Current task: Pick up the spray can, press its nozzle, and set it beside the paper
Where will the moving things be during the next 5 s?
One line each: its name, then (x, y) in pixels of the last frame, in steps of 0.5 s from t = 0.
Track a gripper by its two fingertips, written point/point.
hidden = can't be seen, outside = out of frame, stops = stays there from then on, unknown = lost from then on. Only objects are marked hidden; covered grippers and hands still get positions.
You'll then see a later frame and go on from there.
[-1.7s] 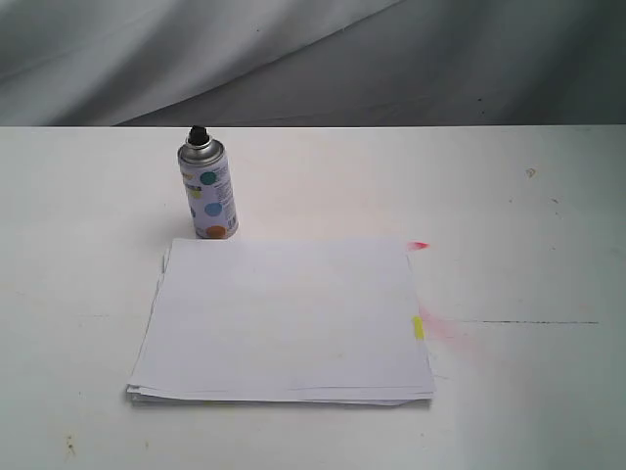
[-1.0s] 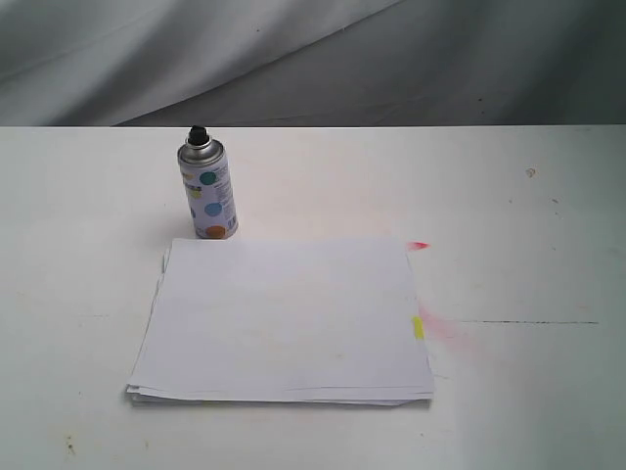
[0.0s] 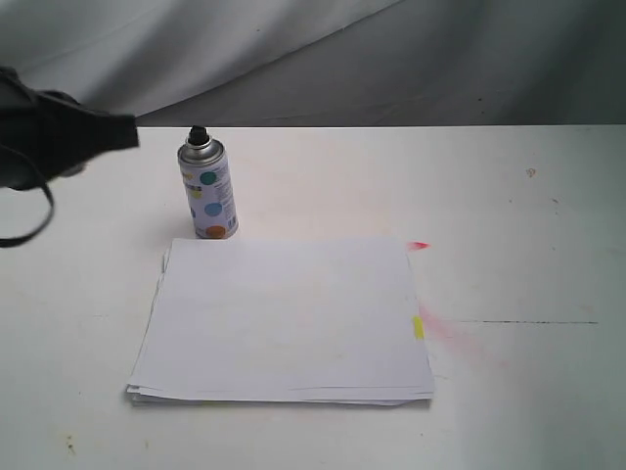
spray can with colored dots: (208, 186) (208, 186) (208, 186) (208, 186) (208, 186) (208, 186) (208, 186) (208, 186) (208, 186) (201, 165) (160, 78)
robot's left gripper: (121, 133)/(121, 133) (155, 226)/(155, 226) (129, 232)/(158, 235) (133, 225)/(214, 243) (143, 205)/(224, 221) (169, 195)/(245, 207) (181, 179)/(253, 190) (185, 184)/(256, 191) (182, 185)/(250, 191) (194, 187)/(239, 191) (145, 55)/(205, 72)

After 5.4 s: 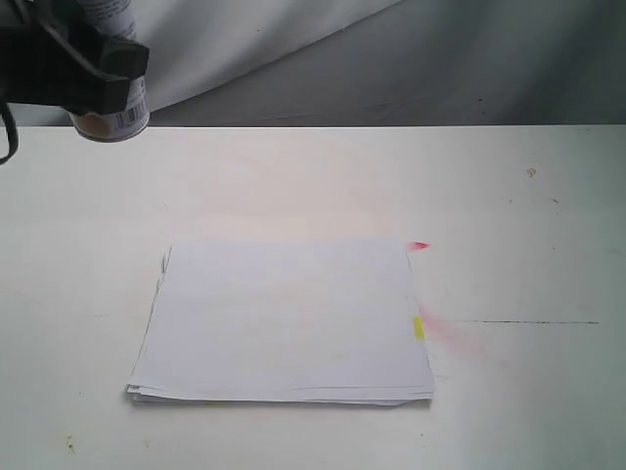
spray can with colored dots: (98, 53) (90, 103) (129, 156) (180, 211) (186, 231) stops
robot's left gripper: (78, 28)/(146, 60) (67, 95)/(130, 136) (106, 123)/(167, 173) (174, 194)/(206, 246) (179, 213)/(204, 264) stops
robot's right gripper: outside outside outside outside outside outside outside outside outside outside (435, 56)/(435, 56)

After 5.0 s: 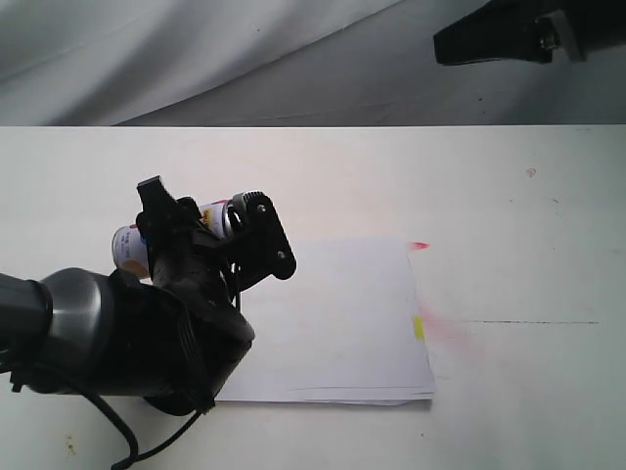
spray can with colored dots: (183, 233) (179, 234) (178, 233) (178, 233) (177, 234) (176, 235) (176, 235) (176, 235) (172, 240) (169, 245) (176, 243)
robot's left gripper: (177, 215)/(202, 267) (174, 218)/(200, 269) (170, 217)/(197, 267) (170, 217)/(197, 268) (169, 218)/(196, 268) (167, 220)/(195, 270) (167, 220)/(195, 270) (167, 220)/(195, 270) (161, 222)/(190, 272) (164, 229)/(193, 279) (164, 230)/(194, 279)
robot's right gripper: (435, 56)/(435, 56) (402, 137)/(402, 137) (311, 208)/(311, 208) (286, 204)/(286, 204) (257, 218)/(257, 218) (262, 213)/(262, 213) (261, 210)/(261, 210) (260, 210)/(260, 210) (245, 215)/(245, 215) (215, 216)/(215, 216) (215, 217)/(215, 217)

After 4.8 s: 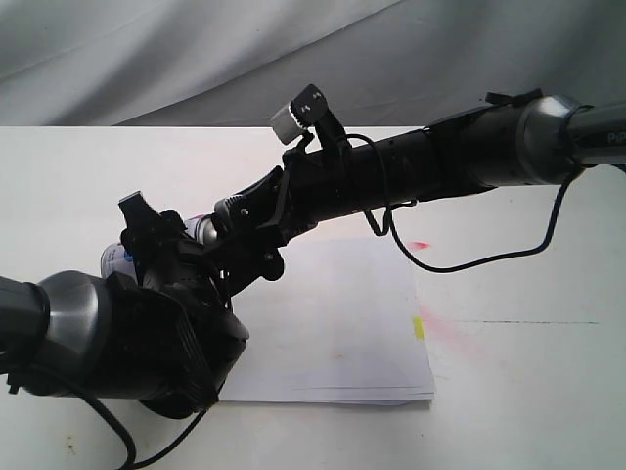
spray can with colored dots: (170, 247) (186, 238) (186, 238) (181, 205) (179, 169) (180, 127) (152, 133) (45, 130) (96, 150) (132, 179) (142, 189)
robot's left gripper: (164, 230)/(194, 279) (178, 222)/(205, 273) (179, 220)/(206, 271) (183, 218)/(218, 265) (152, 155)/(212, 180) (161, 122)/(221, 138) (127, 133)/(190, 137) (18, 132)/(79, 120) (80, 143)/(133, 137) (118, 180)/(165, 183) (124, 187)/(170, 191)
robot's right gripper: (215, 217)/(215, 217) (253, 198)/(253, 198) (316, 176)/(316, 176) (317, 176)/(317, 176) (326, 155)/(326, 155) (329, 172)/(329, 172) (341, 195)/(341, 195) (341, 196)/(341, 196) (341, 198)/(341, 198) (343, 202)/(343, 202) (345, 205)/(345, 205)

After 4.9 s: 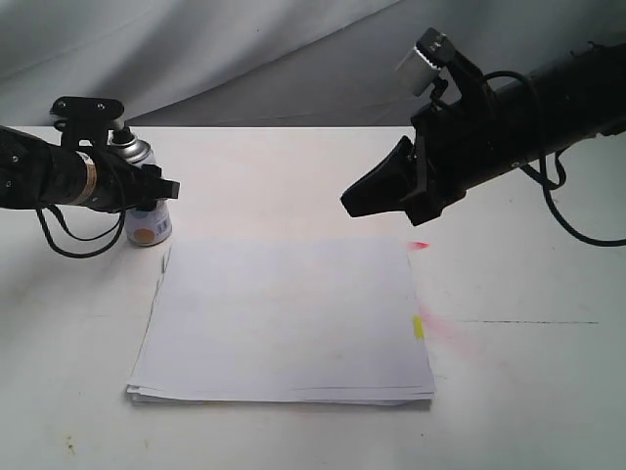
spray can with colored dots: (140, 189) (149, 191) stops
robot's left gripper: (123, 186)/(169, 191) (127, 189)/(180, 190) (135, 134)/(182, 132) (46, 53)/(46, 53) outside outside (1, 324)/(1, 324) (11, 341)/(11, 341) stops
robot's right gripper: (345, 205)/(345, 205) (345, 205)/(345, 205) (354, 177)/(354, 177) (558, 117)/(558, 117) outside (567, 309)/(567, 309) (582, 302)/(582, 302) (588, 297)/(588, 297) outside outside outside

